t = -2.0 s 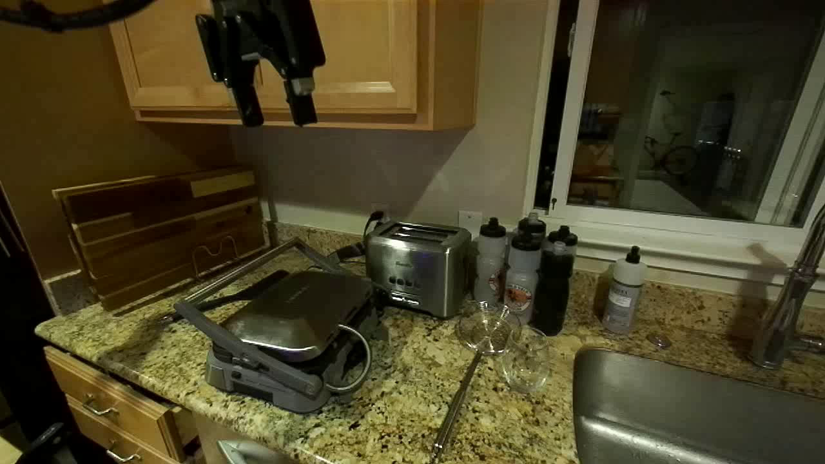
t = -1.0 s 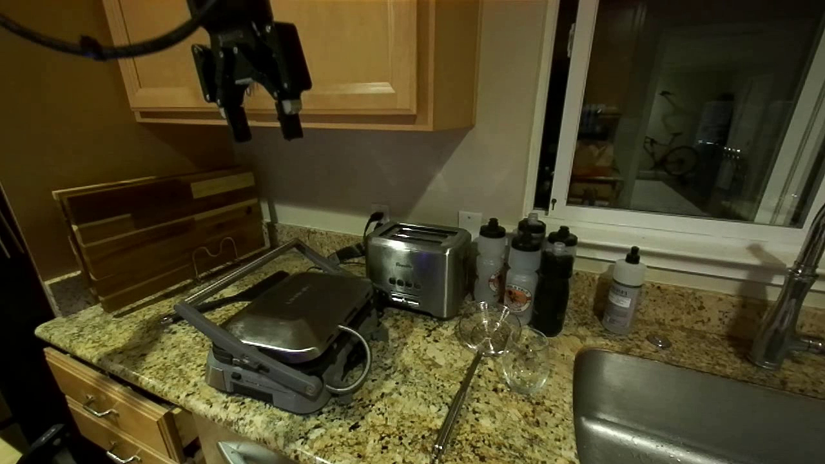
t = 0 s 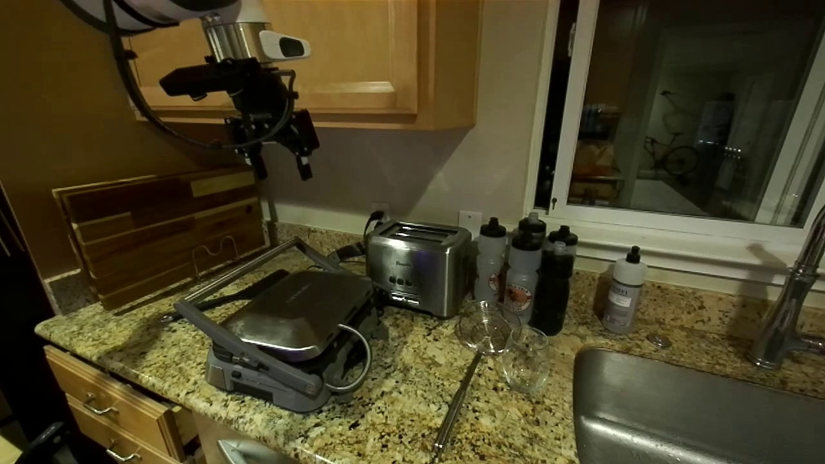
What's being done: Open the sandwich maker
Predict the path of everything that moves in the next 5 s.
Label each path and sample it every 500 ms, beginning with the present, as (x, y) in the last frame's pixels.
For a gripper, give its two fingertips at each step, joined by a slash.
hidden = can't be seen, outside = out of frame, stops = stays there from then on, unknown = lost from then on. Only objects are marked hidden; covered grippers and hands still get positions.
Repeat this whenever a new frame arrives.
gripper: (307, 178)/(266, 178) (311, 185)/(268, 186) (293, 195)/(253, 194) (271, 222)/(234, 220) (271, 248)/(235, 244) (271, 249)/(235, 244) (268, 260)/(232, 255) (272, 275)/(242, 271) (265, 286)/(253, 284) (262, 283)/(259, 282) (263, 277)/(260, 277)

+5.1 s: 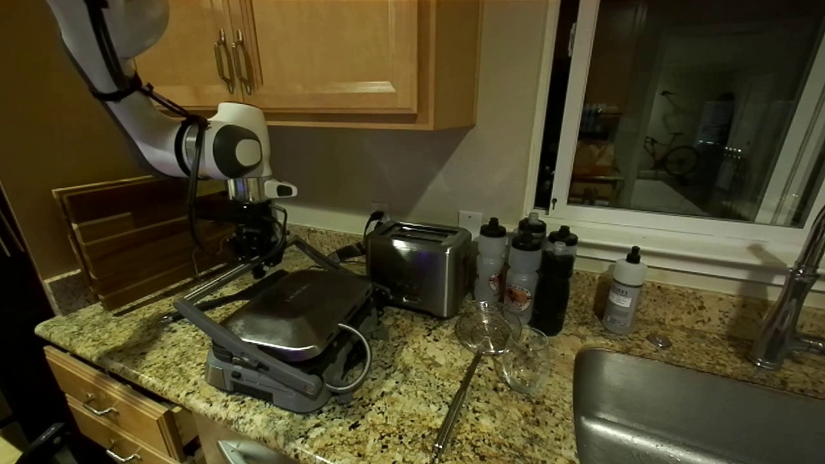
silver sandwich maker: (289, 329) (289, 326) (290, 318) (290, 317) (290, 317) (293, 315) (300, 314) (305, 316) (309, 318) stops
gripper: (263, 277)/(260, 276) (269, 263)/(266, 262) (287, 239)/(283, 239) (293, 234)/(289, 234) (290, 236)/(287, 236) (297, 233)/(294, 233) (349, 228)/(345, 228) (377, 245)/(374, 245) (393, 255)/(389, 255) (403, 268)/(399, 268) (407, 278)/(403, 277)

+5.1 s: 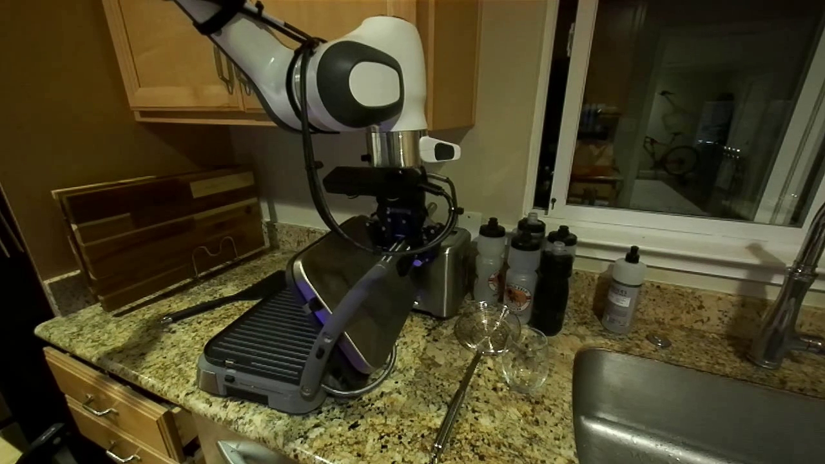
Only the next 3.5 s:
gripper: (408, 279)/(404, 278) (412, 289)/(408, 289) (410, 298)/(406, 297) (411, 303)/(390, 297) (421, 291)/(377, 284) (423, 256)/(374, 257) (397, 210)/(347, 215) (353, 186)/(304, 186)

